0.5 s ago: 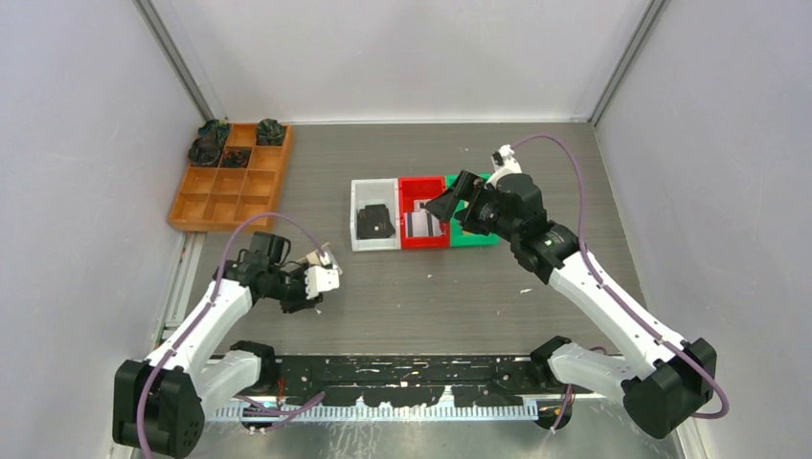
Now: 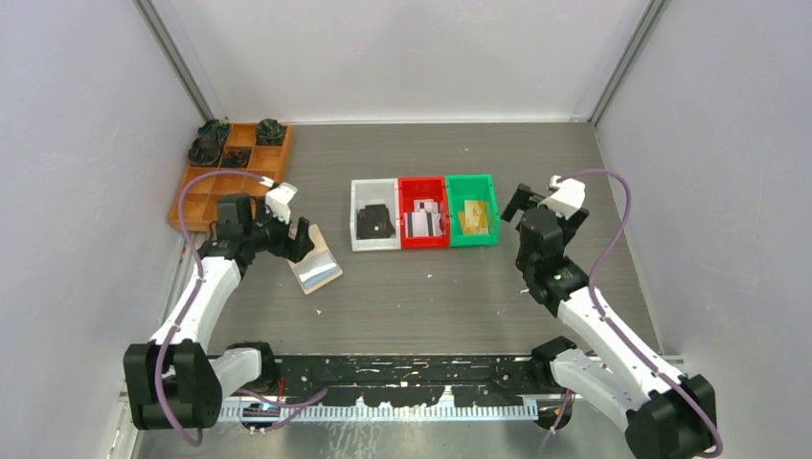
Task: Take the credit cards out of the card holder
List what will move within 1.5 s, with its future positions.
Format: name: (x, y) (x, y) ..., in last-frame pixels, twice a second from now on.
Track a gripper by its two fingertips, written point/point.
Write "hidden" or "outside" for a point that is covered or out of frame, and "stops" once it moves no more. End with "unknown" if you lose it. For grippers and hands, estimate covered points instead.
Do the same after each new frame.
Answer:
robot's left gripper: (287, 230)/(312, 244) (276, 232)/(304, 233) (271, 225)/(304, 226) (271, 221)/(304, 222)
robot's right gripper: (522, 198)/(560, 213) (547, 222)/(579, 239) (531, 221)/(564, 234) (531, 220)/(564, 233)

